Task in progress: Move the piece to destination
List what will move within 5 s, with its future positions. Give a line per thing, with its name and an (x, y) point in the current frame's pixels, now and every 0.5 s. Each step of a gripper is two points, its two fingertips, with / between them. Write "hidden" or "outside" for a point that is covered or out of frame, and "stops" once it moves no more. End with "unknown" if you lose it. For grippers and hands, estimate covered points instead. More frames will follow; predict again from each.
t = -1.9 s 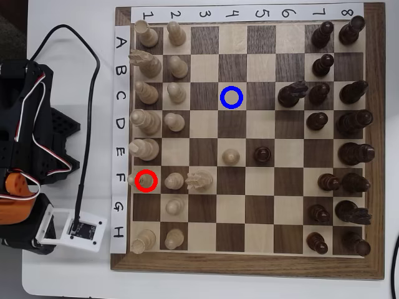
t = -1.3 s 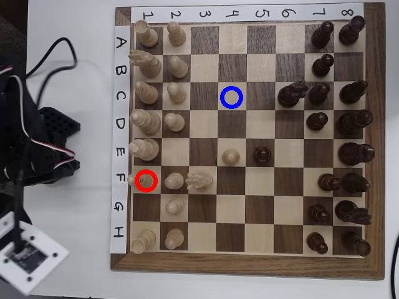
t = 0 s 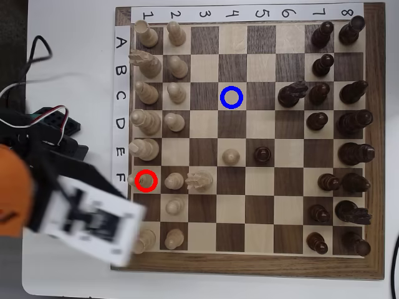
gripper: (130, 205)/(126, 214) (133, 199)/(124, 220) (136, 180)/(128, 201) (131, 175)/(123, 196) (130, 170)/(124, 190) (129, 168)/(123, 188) (140, 171)/(134, 193) (140, 175)/(134, 196) (138, 174)/(133, 193) (139, 174)/(135, 188) (140, 174)/(136, 186)

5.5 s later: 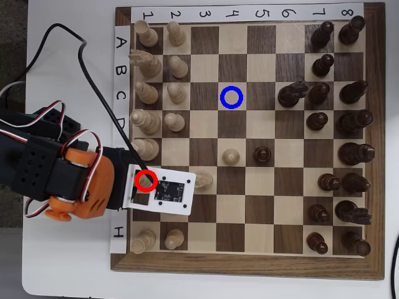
white wooden bishop: (142, 181) (142, 183) (138, 188) (132, 194) hidden (147, 179) (162, 145) (177, 112) (189, 87) (204, 83) (216, 86)
gripper: (140, 176)/(137, 186) (139, 178)/(136, 188) (138, 182)/(135, 193) (134, 191)/(131, 202) (135, 194)/(131, 208) (137, 164)/(135, 178) (152, 129)/(152, 144) (177, 104)/(178, 119) (181, 71)/(184, 84) (201, 71)/(203, 83) (211, 79)/(213, 90)

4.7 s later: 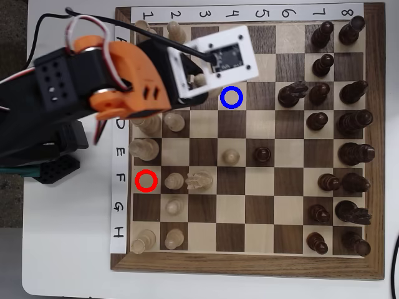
white wooden bishop: (209, 82) (219, 87) (226, 90) (230, 92) stops
gripper: (206, 74)/(207, 86) (212, 81)/(213, 92) (230, 79)/(231, 91) (231, 82)/(231, 93) (236, 80)/(237, 91) (233, 83)/(233, 94) (233, 84)/(234, 94) (230, 86)/(231, 100) (221, 90)/(225, 122) (207, 97)/(207, 99) (180, 175)/(180, 176)

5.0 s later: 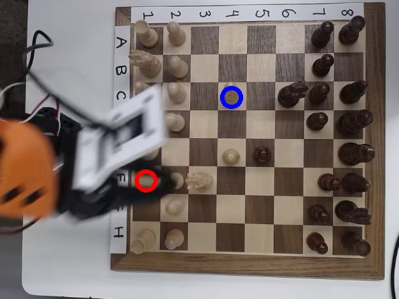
gripper: (175, 186)/(175, 186) outside outside (27, 276)/(27, 276) (42, 263)/(42, 263) (48, 247)/(48, 247) (49, 249)/(49, 249) (45, 256)/(45, 256) stops

